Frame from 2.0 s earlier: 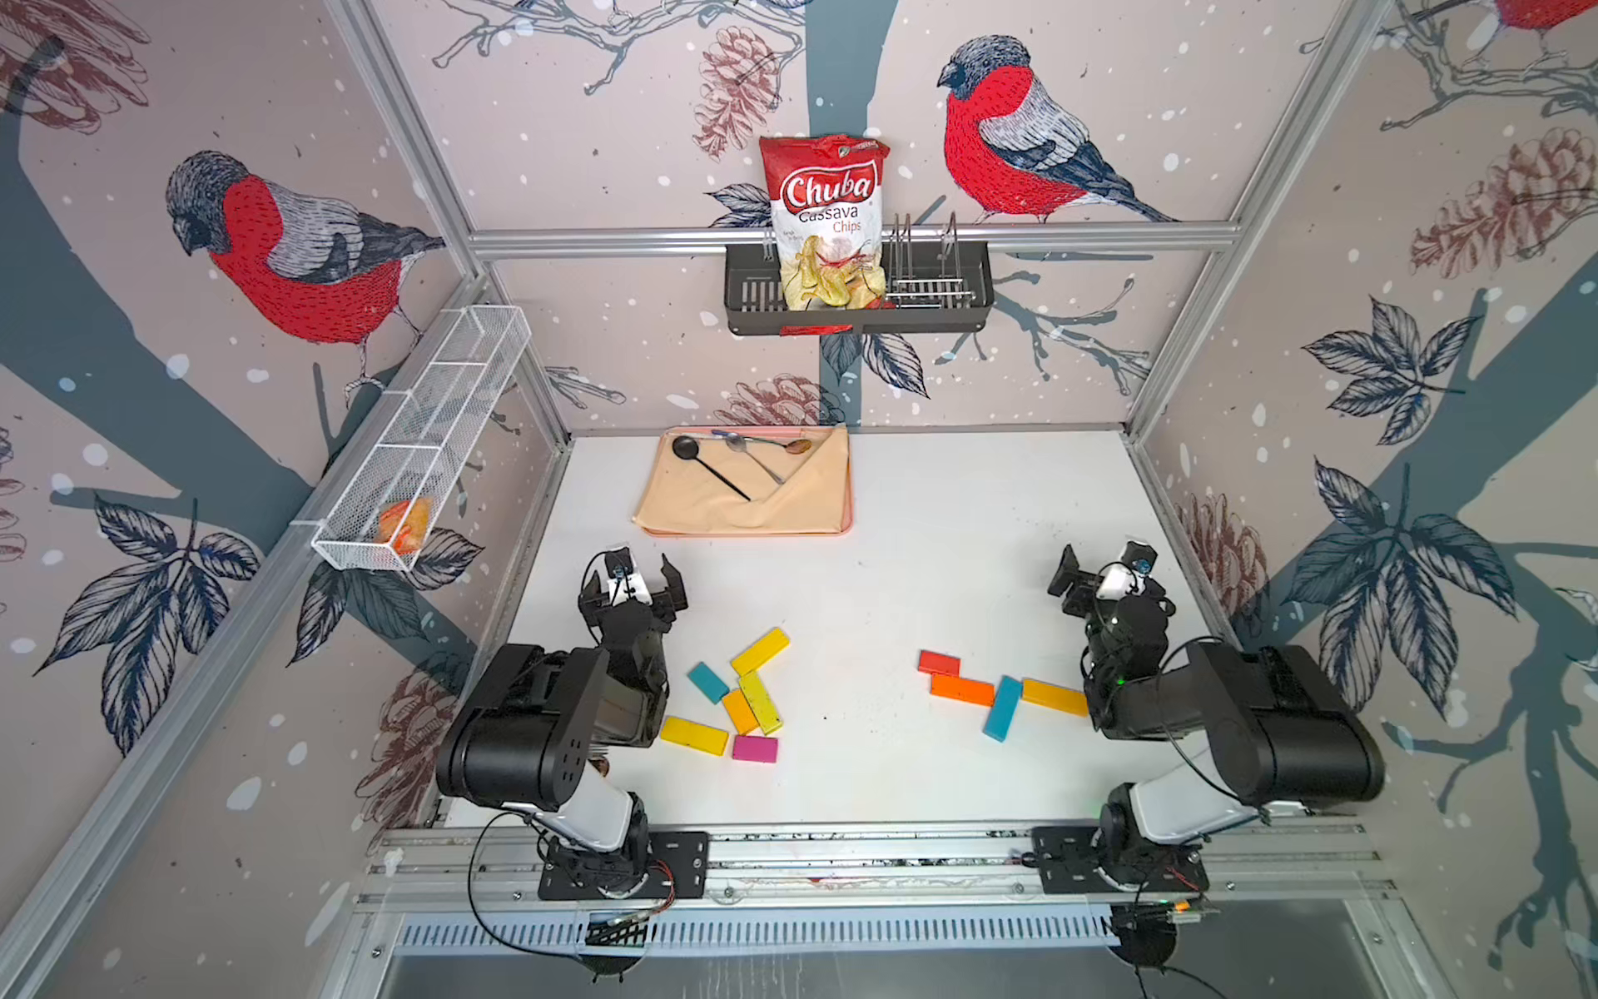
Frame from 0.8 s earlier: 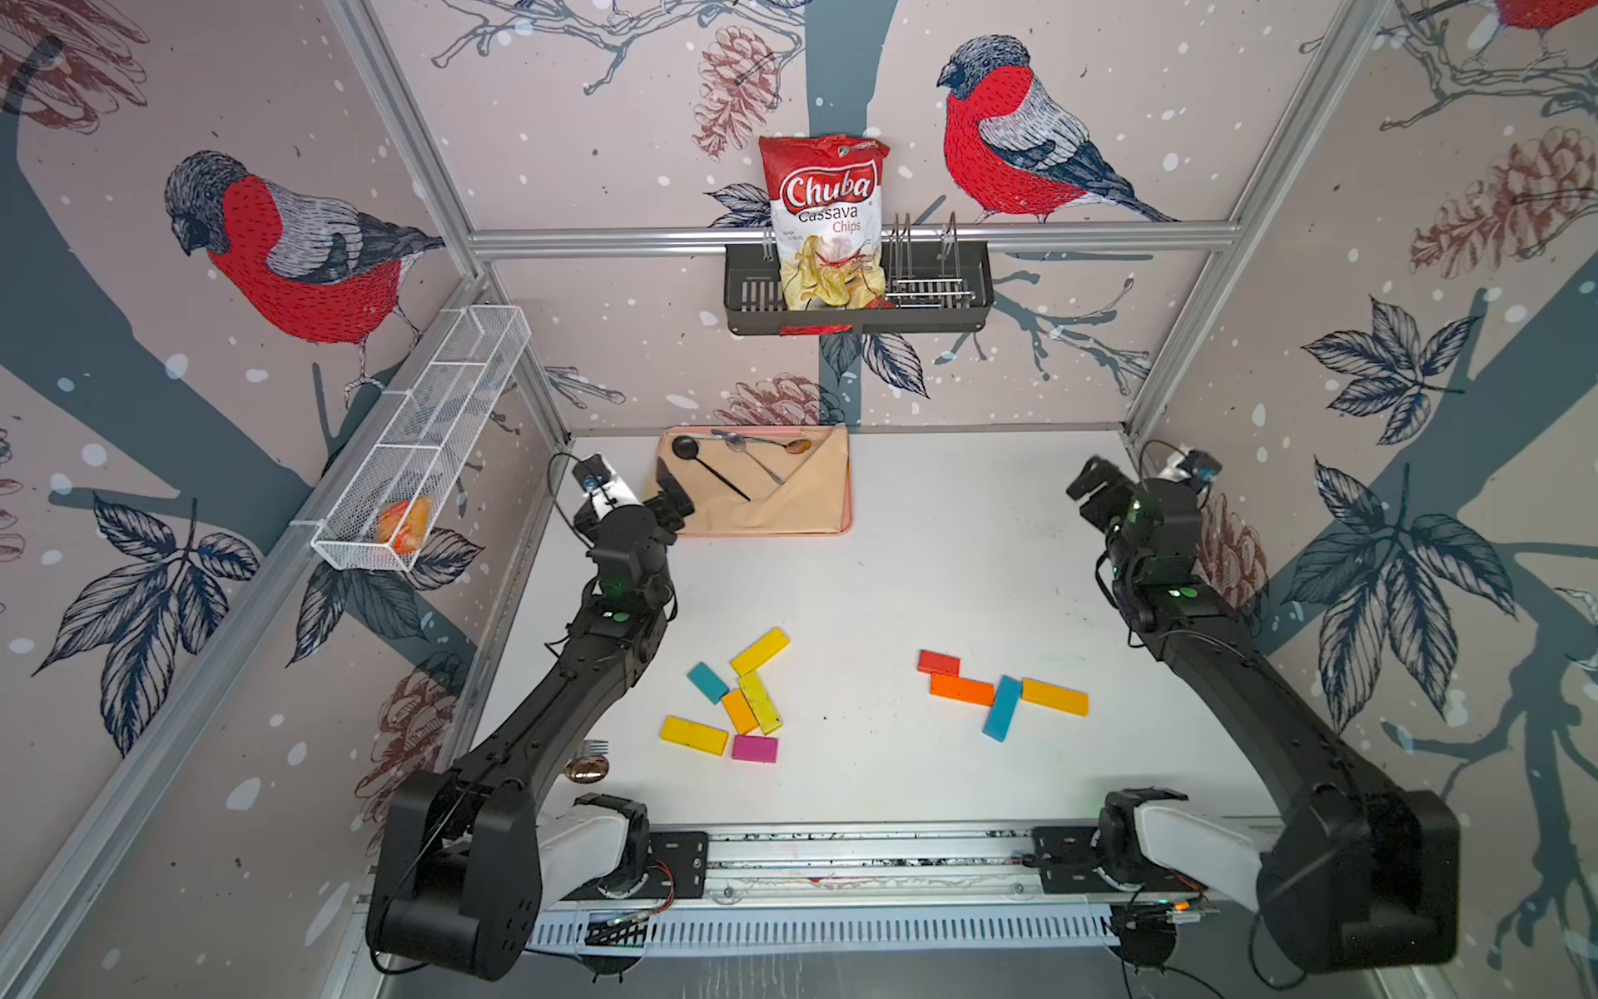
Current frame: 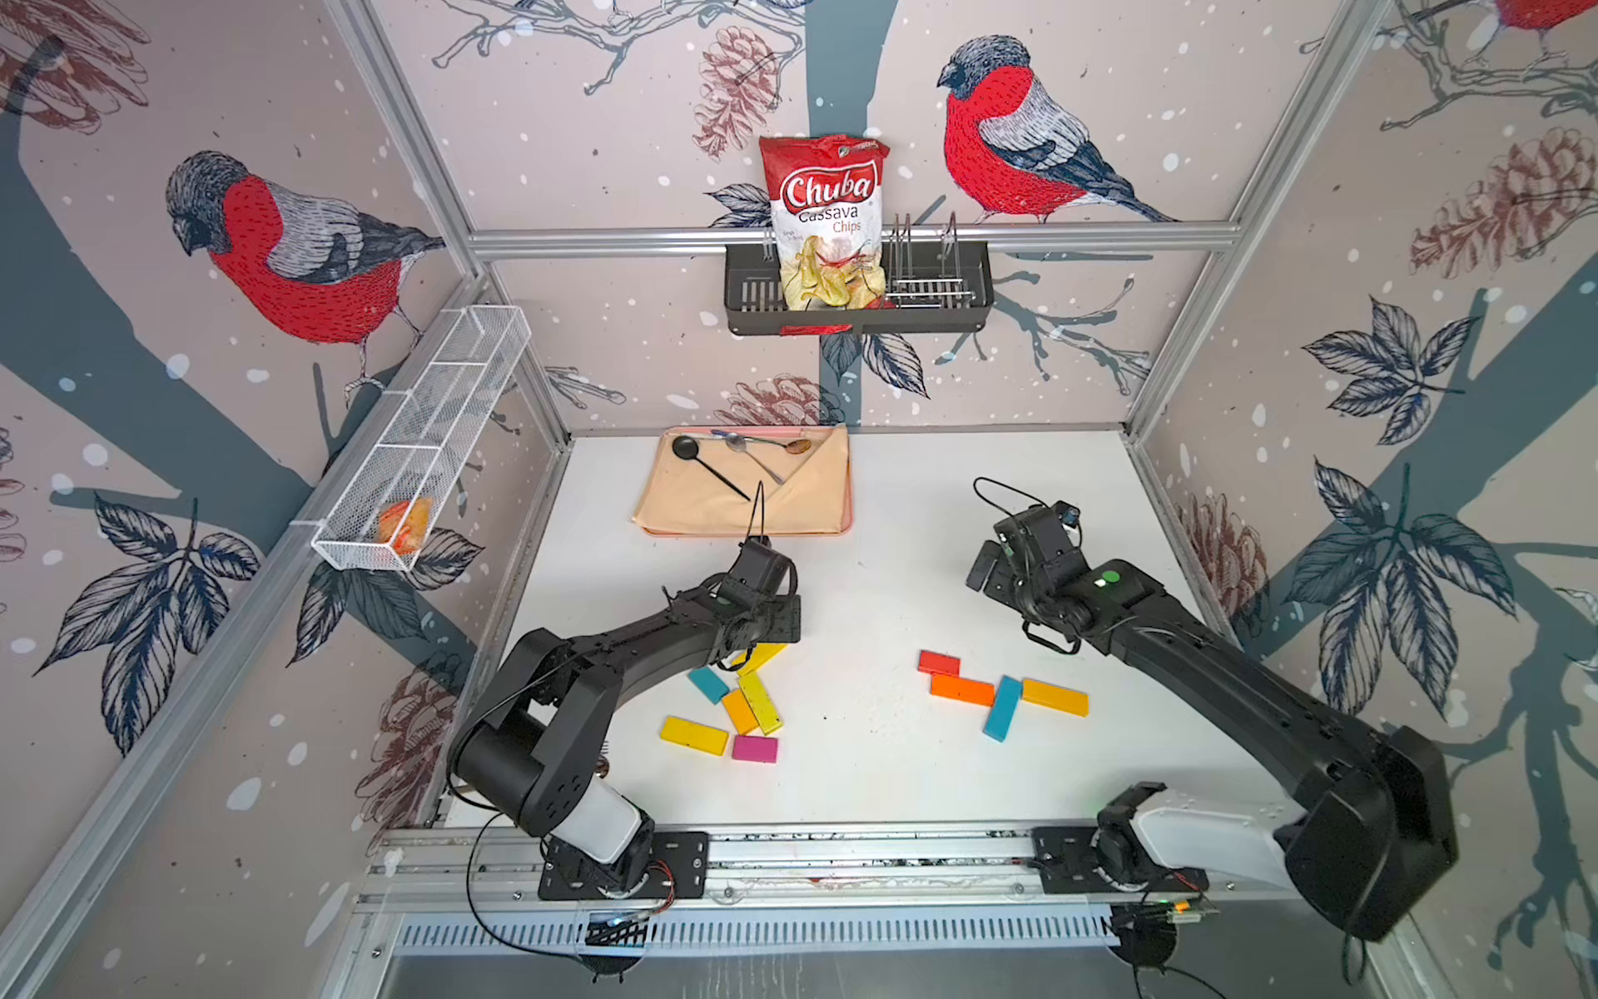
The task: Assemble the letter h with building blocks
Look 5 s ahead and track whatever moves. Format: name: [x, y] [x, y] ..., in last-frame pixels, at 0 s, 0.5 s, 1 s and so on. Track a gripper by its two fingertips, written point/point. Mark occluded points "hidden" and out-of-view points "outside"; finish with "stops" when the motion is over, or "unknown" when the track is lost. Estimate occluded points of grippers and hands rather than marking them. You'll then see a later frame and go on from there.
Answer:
golden yellow long block: [759, 649] [759, 649] [754, 654] [749, 657] [744, 652] [744, 634] [816, 599] stops
robot's left gripper: [751, 615]/[795, 616] [748, 640]/[786, 644] [749, 630]/[781, 634] [731, 644]/[770, 652] [737, 642]/[759, 645] [739, 624]/[753, 626] [812, 590]/[826, 590] [808, 596]/[822, 597] [812, 600]/[825, 600] [807, 598]/[832, 598] [756, 576]/[790, 571]

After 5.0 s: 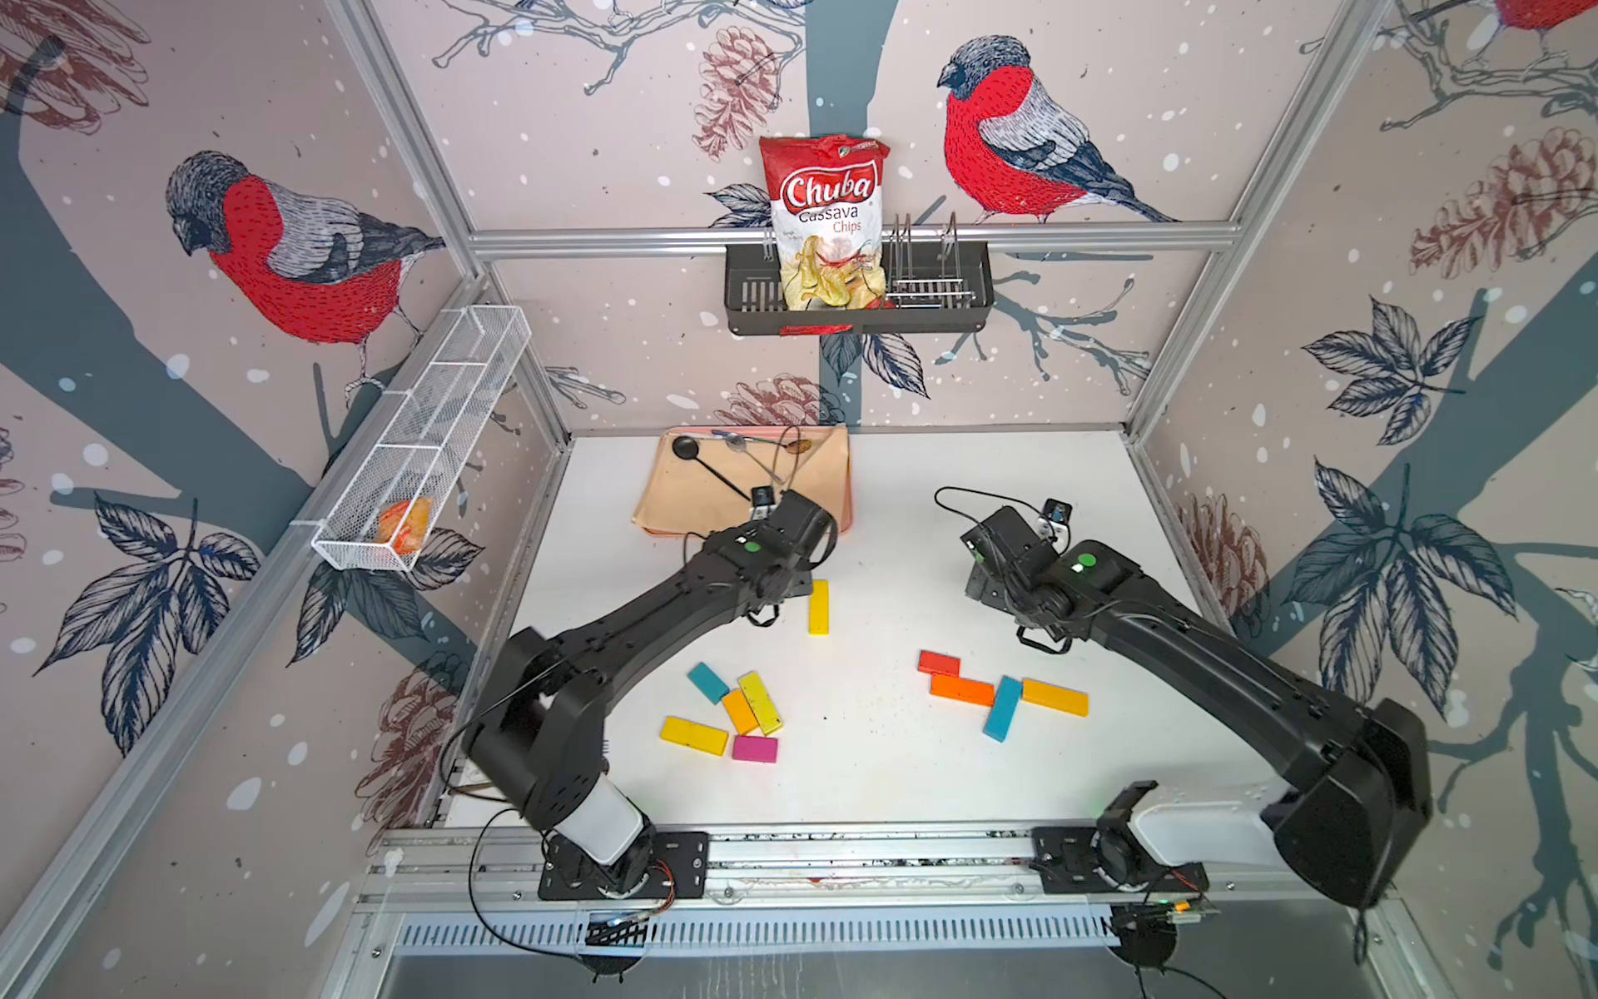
teal short block: [709, 682] [709, 682] [709, 682] [705, 690] [707, 691] [734, 687] [796, 677] [818, 674] hidden hidden hidden
robot's left gripper: [756, 575]/[790, 571] [665, 653]/[691, 638] [684, 680]/[708, 664] [686, 682]/[705, 668] [695, 689]/[717, 674] [701, 660]/[711, 654] [787, 659]/[800, 653] [802, 656]/[831, 636] [655, 640]/[684, 611] [660, 639]/[690, 615] [664, 645]/[695, 621]
robot's right gripper: [989, 574]/[1056, 599] [971, 589]/[1032, 610] [972, 593]/[1032, 614] [968, 598]/[1027, 617] [967, 604]/[1025, 624] [970, 598]/[1028, 619] [972, 614]/[1030, 636] [895, 656]/[958, 663] [810, 678]/[869, 671] [840, 677]/[895, 672] [819, 650]/[880, 655]

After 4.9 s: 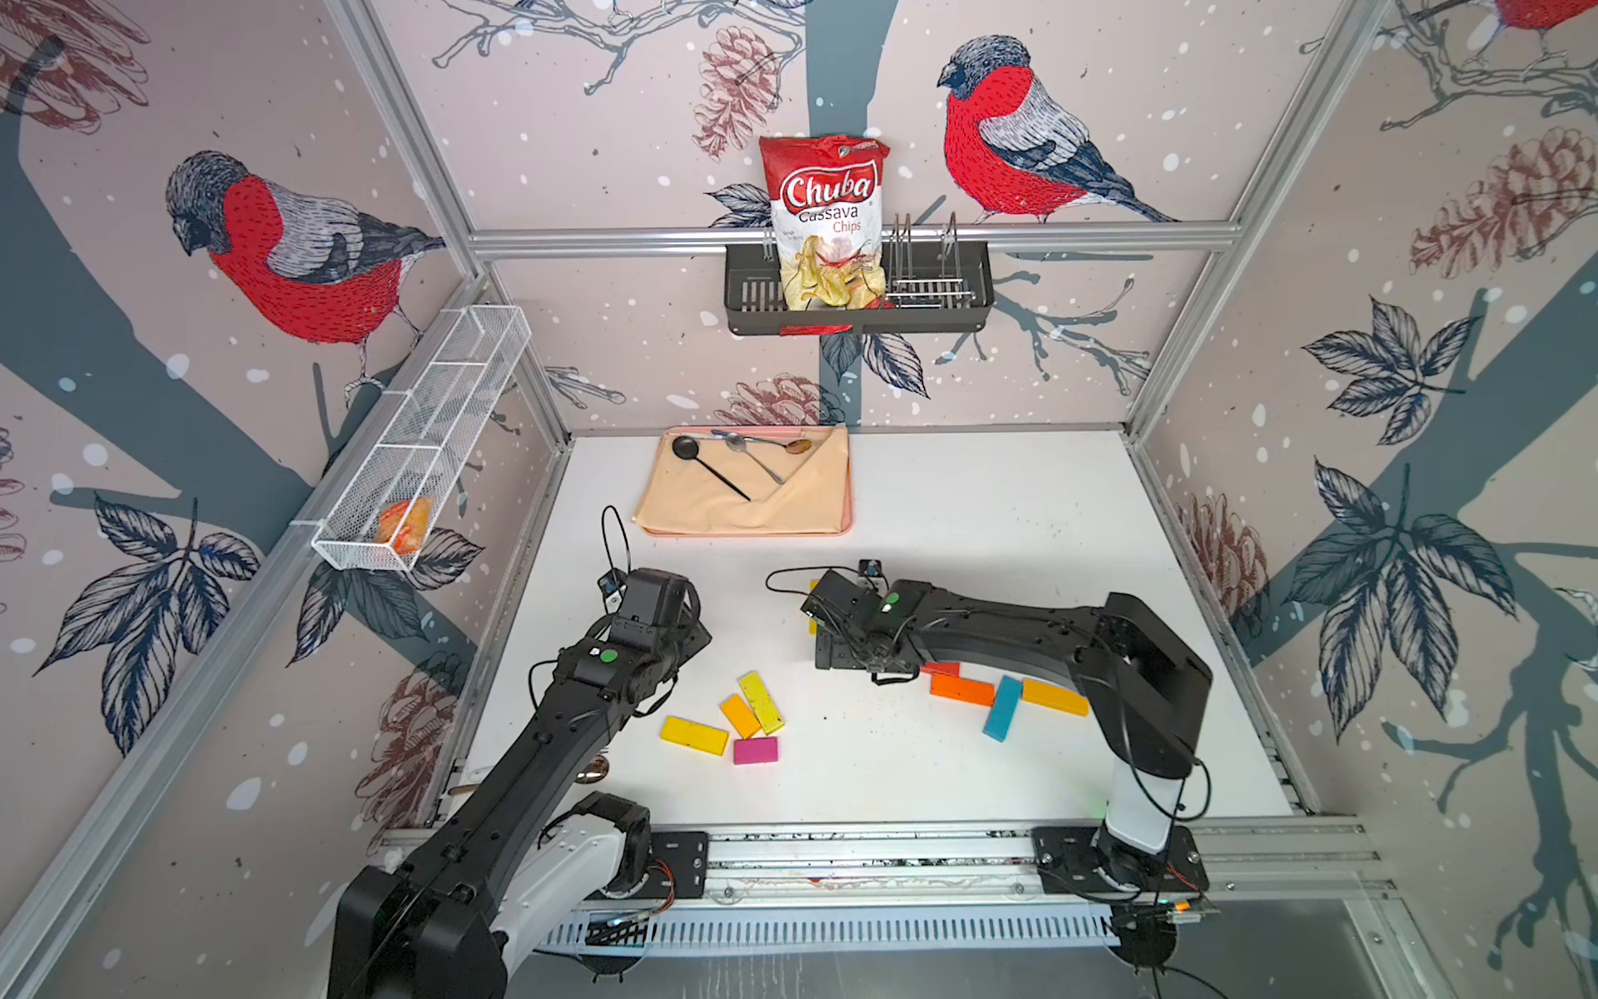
robot's left gripper: [664, 646]/[694, 622] [663, 650]/[695, 626] [664, 651]/[695, 628] [664, 651]/[694, 629] [664, 652]/[694, 630] [664, 653]/[694, 631] [663, 654]/[694, 632] [663, 656]/[694, 634] [663, 658]/[693, 636] [663, 658]/[693, 636] [684, 678]/[714, 658]
robot's right gripper: [826, 649]/[888, 652] [821, 650]/[873, 657] [822, 657]/[860, 659] [809, 655]/[848, 655] [808, 653]/[847, 650] [810, 648]/[848, 646] [808, 647]/[847, 645] [804, 646]/[849, 644] [805, 646]/[847, 644] [805, 645]/[847, 644] [792, 626]/[853, 626]

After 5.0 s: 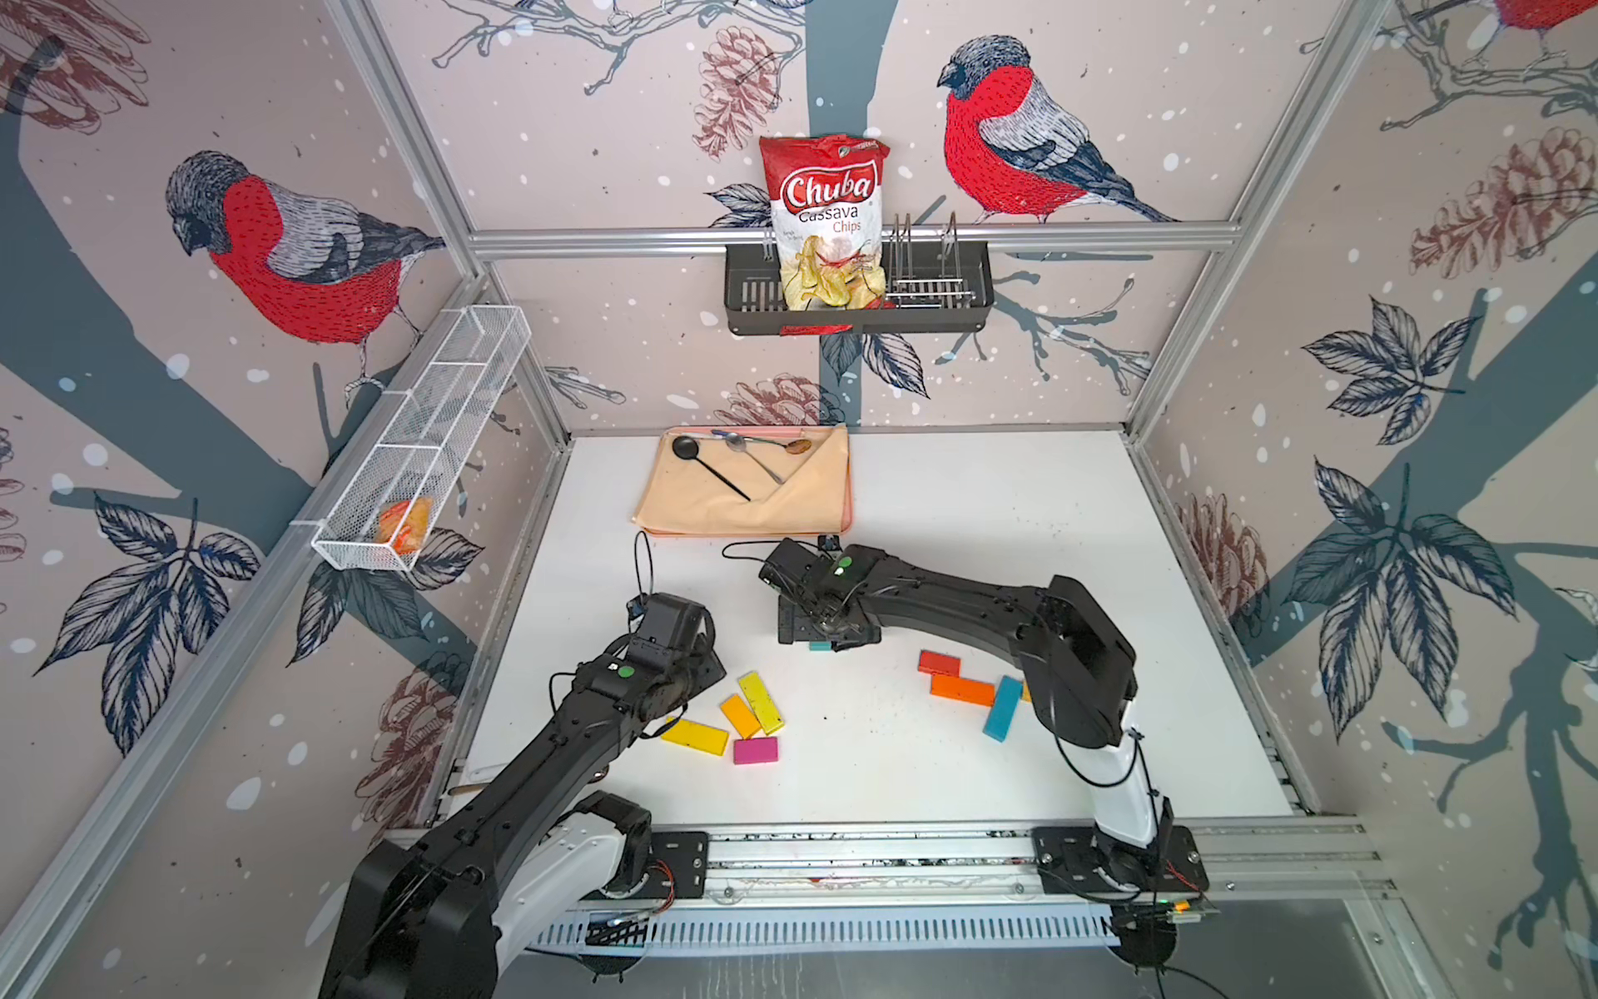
magenta short block: [754, 749] [754, 749] [754, 749] hidden hidden hidden hidden hidden hidden [886, 644] [885, 644]
robot's left gripper: [684, 678]/[714, 658] [717, 710]/[743, 696] [733, 728]/[765, 715] [729, 749]/[780, 734] [732, 757]/[778, 748] [749, 754]/[782, 750] [867, 639]/[903, 639] [870, 641]/[909, 641] [826, 582]/[871, 575] [683, 604]/[728, 586] [687, 617]/[730, 600]
robot's right gripper: [792, 626]/[853, 626] [825, 623]/[888, 625] [843, 618]/[906, 623] [859, 622]/[923, 629] [871, 622]/[934, 632] [892, 613]/[955, 627] [991, 588]/[1049, 621] [1007, 604]/[1066, 638] [952, 615]/[1009, 638] [875, 628]/[921, 640] [859, 629]/[903, 640]

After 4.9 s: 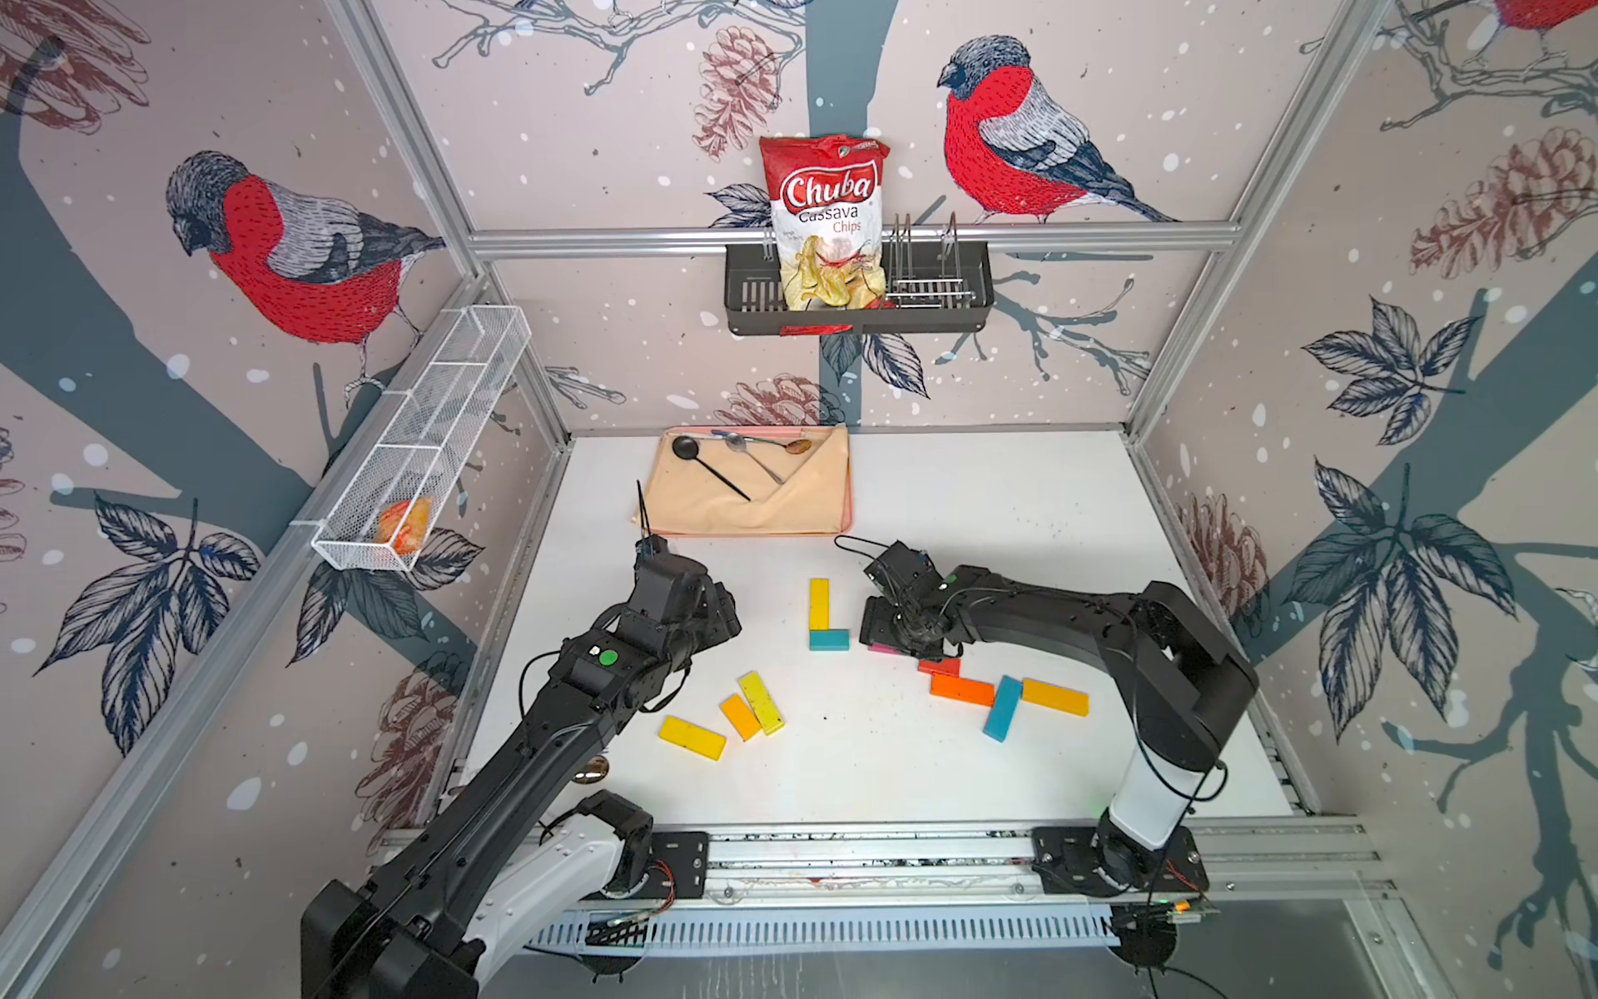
lemon yellow long block: [759, 699] [759, 699] [759, 699] [759, 699] [759, 699] [759, 699] [759, 699] [759, 699] [762, 702] [775, 707] [854, 699]
robot's left gripper: [687, 617]/[730, 599] [687, 622]/[730, 605] [688, 630]/[730, 613] [690, 634]/[731, 618] [691, 635]/[732, 619] [692, 647]/[733, 631] [691, 651]/[733, 635] [720, 678]/[757, 667] [739, 689]/[769, 680] [762, 690]/[785, 686] [817, 681]/[823, 681]
robot's right gripper: [864, 631]/[908, 643] [853, 629]/[896, 640] [846, 623]/[889, 634] [842, 630]/[886, 640] [846, 625]/[892, 636] [842, 622]/[889, 634] [838, 619]/[884, 631] [842, 605]/[891, 615] [860, 616]/[911, 626] [874, 612]/[926, 623] [891, 605]/[942, 619]

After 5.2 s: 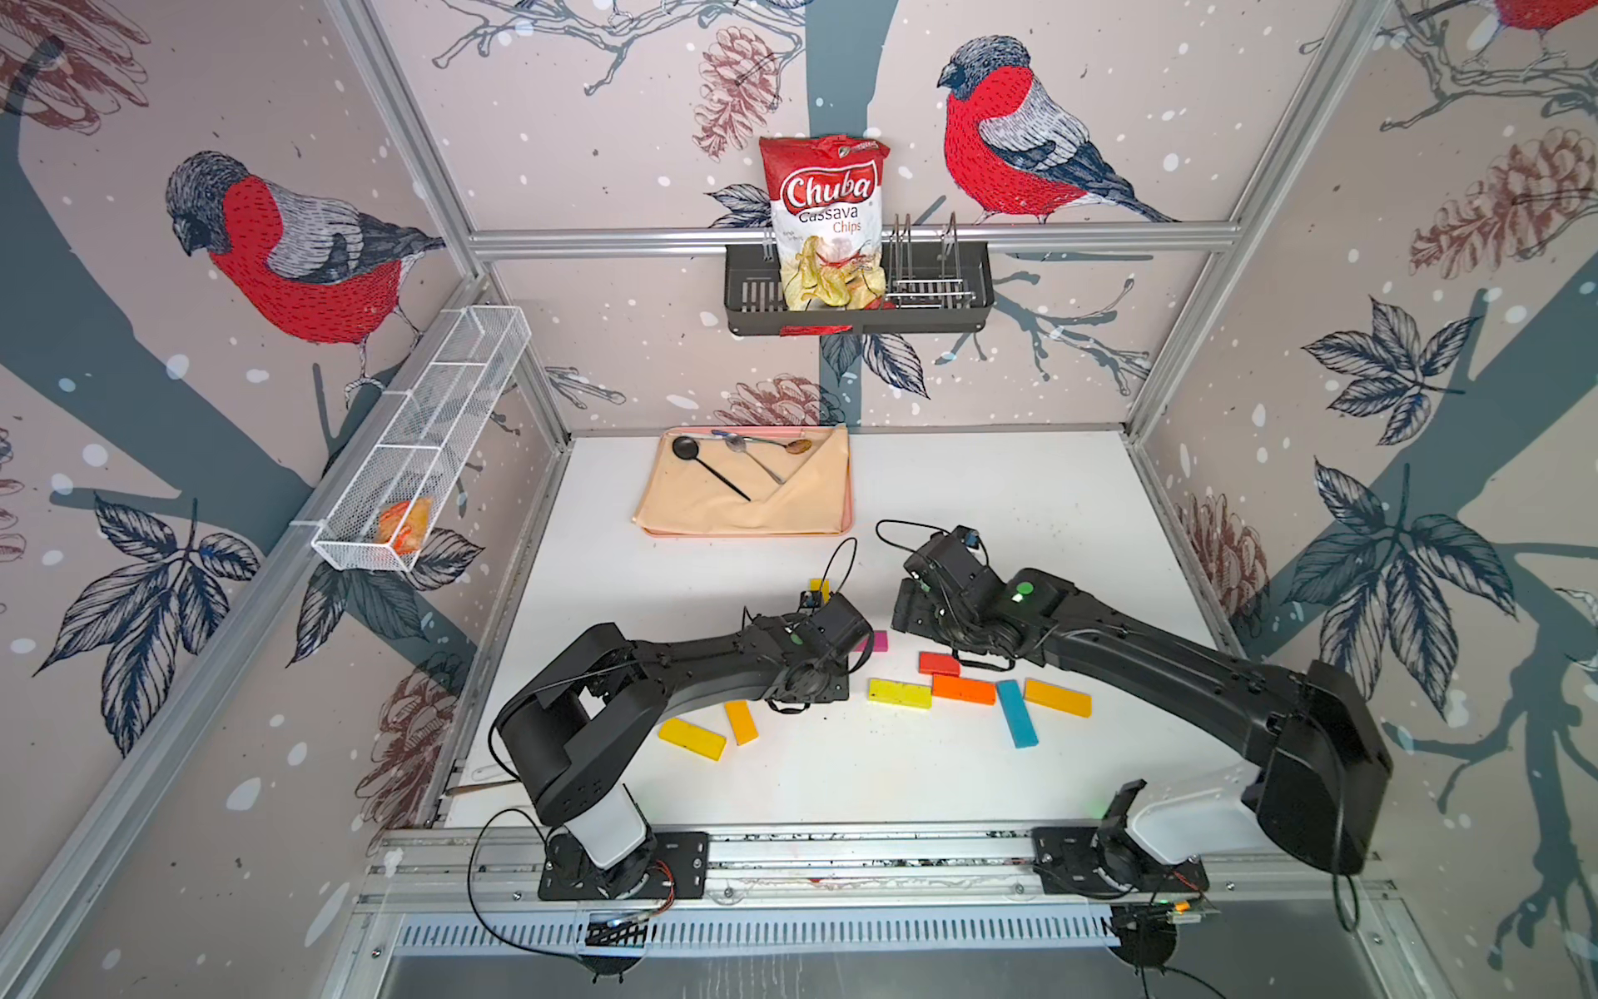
lemon yellow long block: [899, 692] [899, 692] [901, 703] [885, 711] [846, 710] [834, 704] [833, 704] [827, 703] [807, 699] stops
robot's left gripper: [819, 683]/[826, 683] [774, 642]/[809, 637] [738, 657]/[775, 642] [731, 654]/[769, 639] [727, 669]/[762, 654] [753, 691]/[792, 682] [818, 710]/[853, 712] [823, 702]/[833, 702] [797, 696]/[811, 696] [807, 692]/[821, 692] [810, 690]/[824, 690]
robot's right gripper: [896, 606]/[948, 621] [892, 670]/[946, 678] [867, 680]/[918, 679] [842, 715]/[890, 706] [819, 694]/[841, 692] [845, 647]/[889, 654] [952, 632]/[994, 649] [965, 630]/[1008, 647] stops

